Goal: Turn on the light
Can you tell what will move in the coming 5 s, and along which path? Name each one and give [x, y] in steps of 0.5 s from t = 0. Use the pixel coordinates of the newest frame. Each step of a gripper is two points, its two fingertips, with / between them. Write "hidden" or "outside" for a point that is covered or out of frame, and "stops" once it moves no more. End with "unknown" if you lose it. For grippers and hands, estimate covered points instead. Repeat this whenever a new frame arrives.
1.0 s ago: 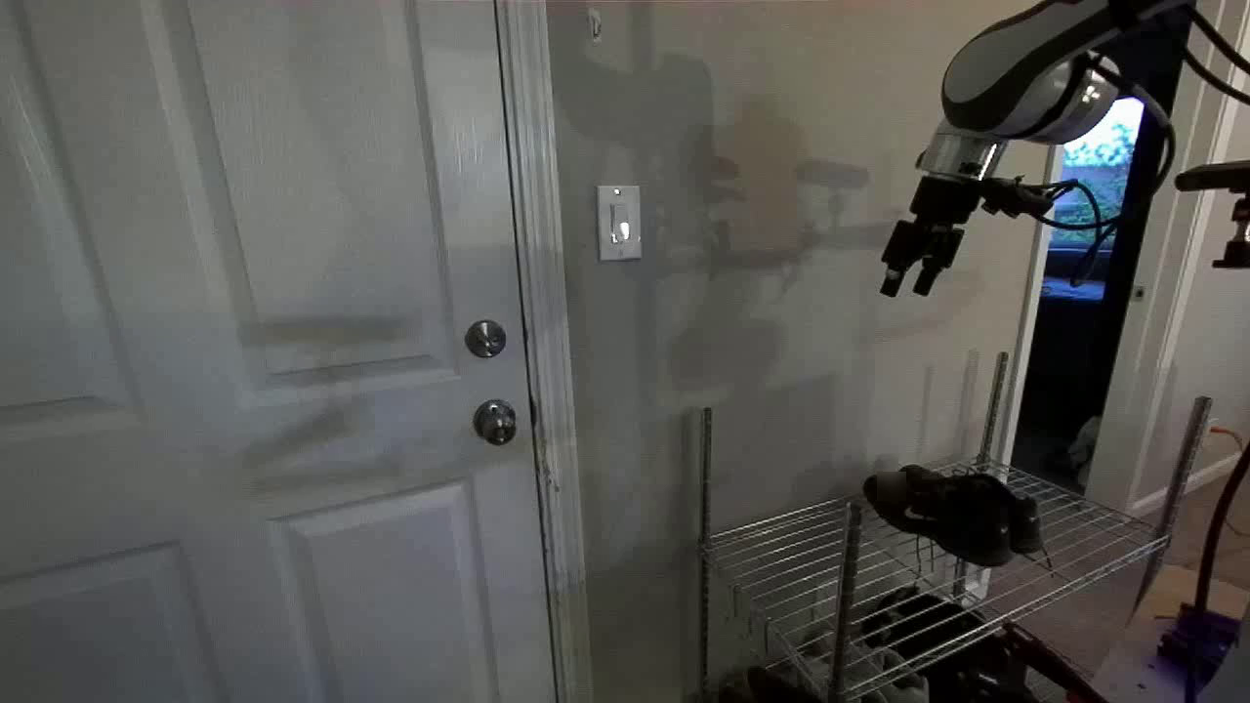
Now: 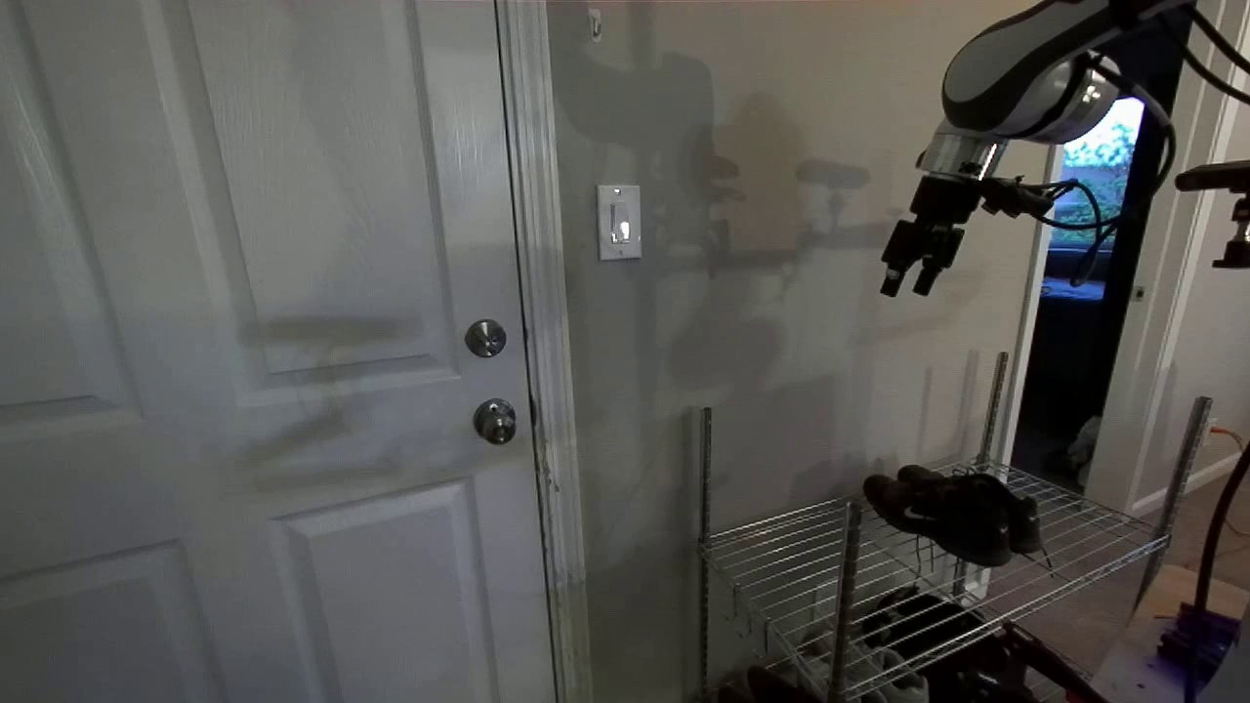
gripper: [920, 294]/[889, 295] [920, 294]/[889, 295] [920, 294]/[889, 295] [920, 294]/[889, 295] [930, 285]/[898, 286] [857, 315]/[842, 314] [804, 327]/[804, 327] [759, 333]/[759, 333] [735, 336]/[735, 337] [735, 335]/[735, 336] [697, 319]/[697, 320]

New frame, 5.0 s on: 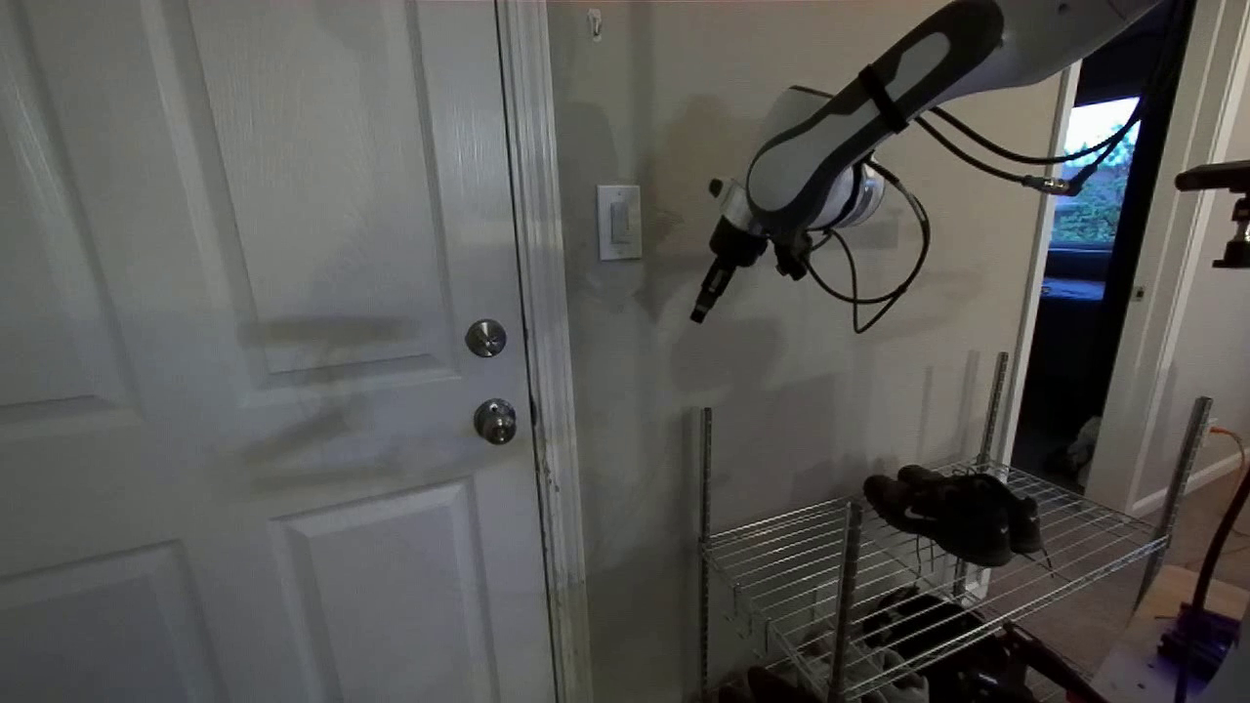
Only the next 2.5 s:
gripper: [697, 319]/[697, 320] [658, 274]/[657, 275] [641, 237]/[640, 238] [623, 206]/[621, 207] [620, 220]/[619, 220] [621, 218]/[619, 219]

